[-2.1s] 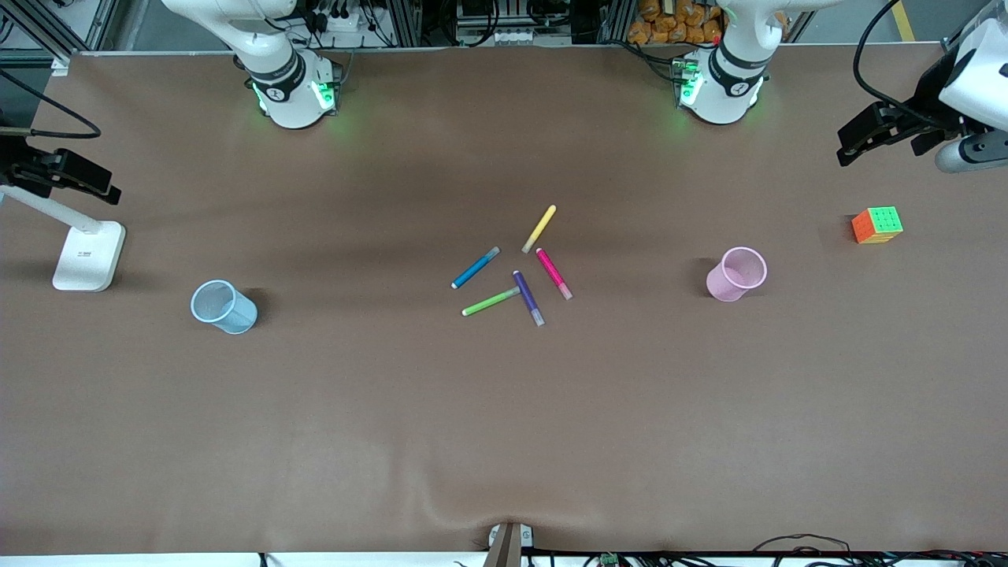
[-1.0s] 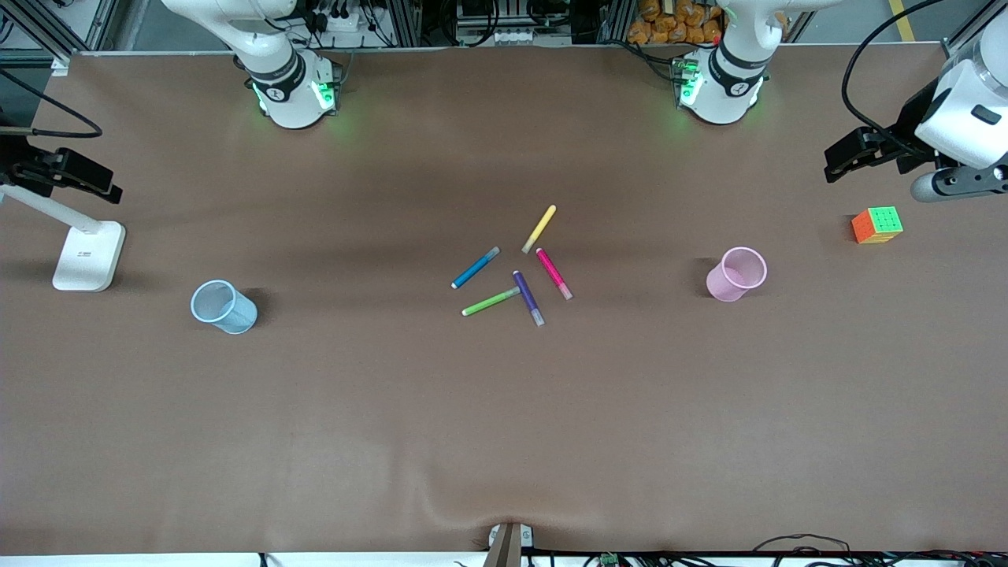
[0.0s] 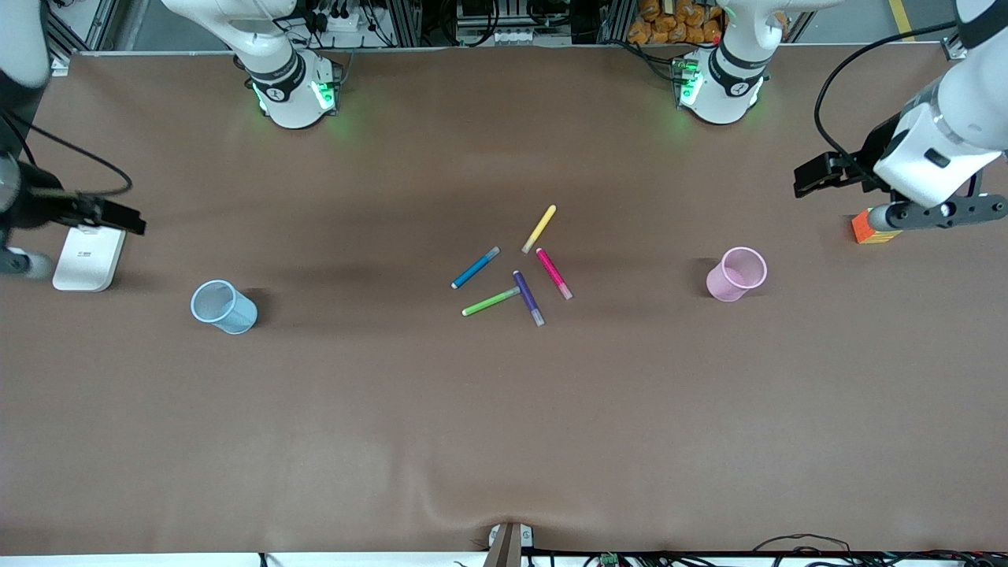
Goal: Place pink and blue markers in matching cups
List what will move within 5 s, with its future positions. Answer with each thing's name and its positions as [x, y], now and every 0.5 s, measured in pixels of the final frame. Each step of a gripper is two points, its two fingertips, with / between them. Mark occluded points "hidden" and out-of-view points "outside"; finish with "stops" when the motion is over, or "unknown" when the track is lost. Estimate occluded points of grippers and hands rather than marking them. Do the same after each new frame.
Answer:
blue marker: [476, 268] [476, 268] [476, 268] [476, 268] [476, 268] [476, 268] [476, 268] [476, 268] [476, 268] [449, 269] [424, 271]
robot's left gripper: [804, 200]/[866, 195] [772, 209]/[832, 205] [703, 226]/[757, 216] [665, 239]/[715, 229] [639, 254]/[687, 245] [629, 257]/[677, 249] [620, 267]/[668, 259] [612, 273]/[658, 264] [611, 274]/[657, 265] [601, 282]/[646, 271] [578, 290]/[618, 277]
robot's right gripper: [81, 222]/[141, 229] [114, 227]/[170, 239] [177, 243]/[228, 258] [232, 243]/[278, 265] [267, 243]/[307, 269] [365, 239]/[398, 269] [444, 239]/[468, 270] [470, 243]/[485, 264] [483, 248]/[495, 264] [485, 256]/[488, 261] [423, 247]/[427, 254]

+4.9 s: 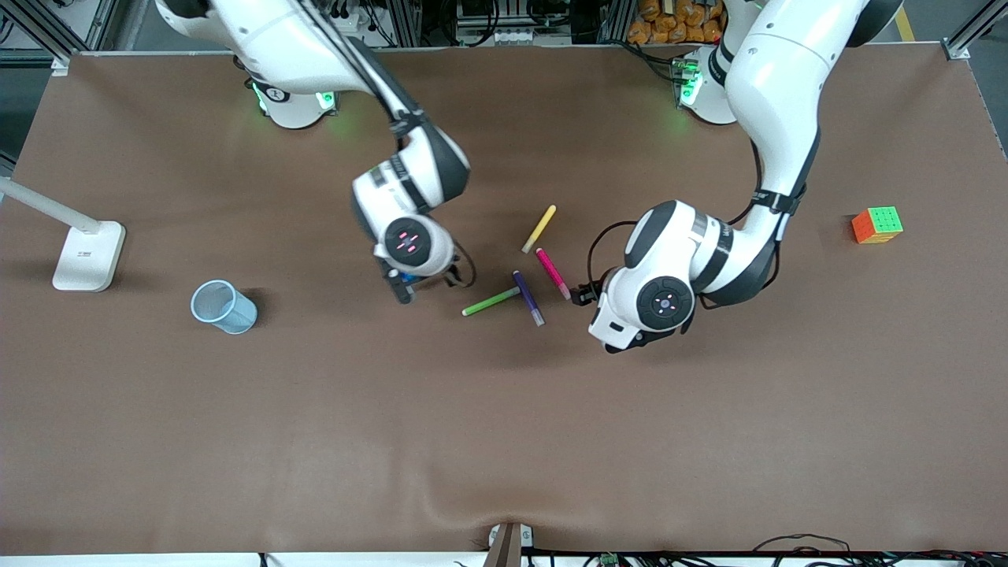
blue marker: [424, 271] hidden [246, 269] [231, 275] [226, 291] [224, 304] stops
pink marker: [554, 274] [554, 274] [554, 274] [554, 274] [589, 281] [635, 283] [716, 266] [763, 258] [781, 254] [783, 255] [765, 263]
robot's left gripper: [583, 289]/[625, 276] [559, 298]/[595, 282] [547, 294]/[579, 277] [554, 288]/[569, 279] [568, 293]/[574, 289] [641, 302]/[648, 297] [733, 289]/[741, 284] [786, 278]/[795, 272] [798, 271]/[807, 265] [798, 273]/[805, 267] [785, 279]/[791, 272]
robot's right gripper: [445, 254]/[448, 260] [357, 241]/[363, 248] [256, 249]/[262, 254] [237, 253]/[243, 258] [233, 256]/[241, 264] [207, 244]/[238, 270] [190, 260]/[227, 283] [155, 229]/[203, 247] [93, 192]/[152, 209] [70, 183]/[133, 190] [60, 170]/[126, 172]

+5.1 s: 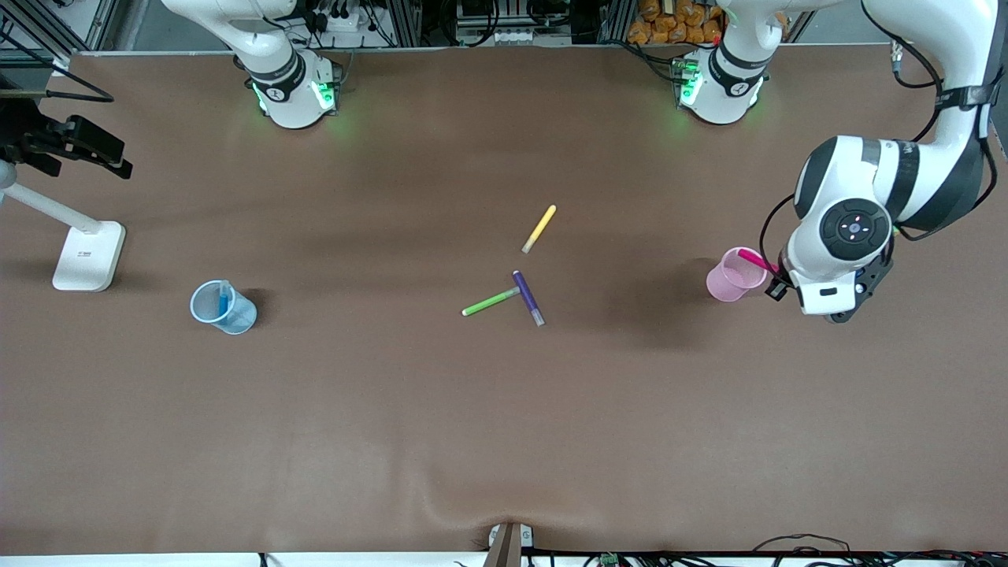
robot's left gripper: [782, 279]/[788, 272] [775, 284]/[780, 277] [778, 289]/[783, 283] [779, 291]/[784, 284] [779, 291]/[784, 284] [784, 292]/[790, 286] [797, 287]/[804, 280] [776, 287]/[783, 281] [771, 285]/[776, 279] [763, 285]/[772, 273] [761, 306]/[792, 268]

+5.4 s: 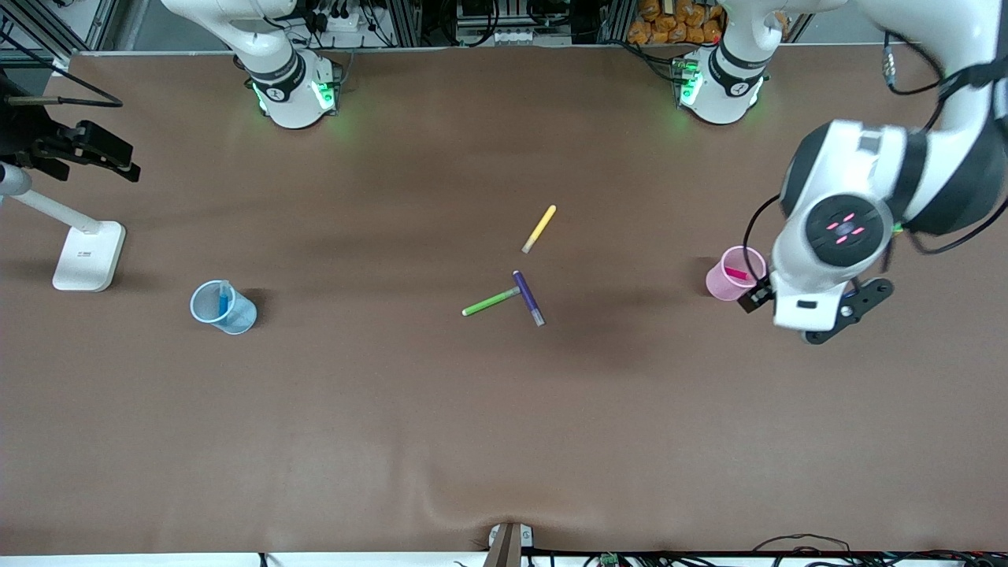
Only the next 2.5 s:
robot's left gripper: [758, 301]/[802, 268] [811, 269]/[871, 248] [882, 232]/[949, 222] [889, 188]/[958, 183] [872, 153]/[940, 148] [854, 155]/[921, 149]

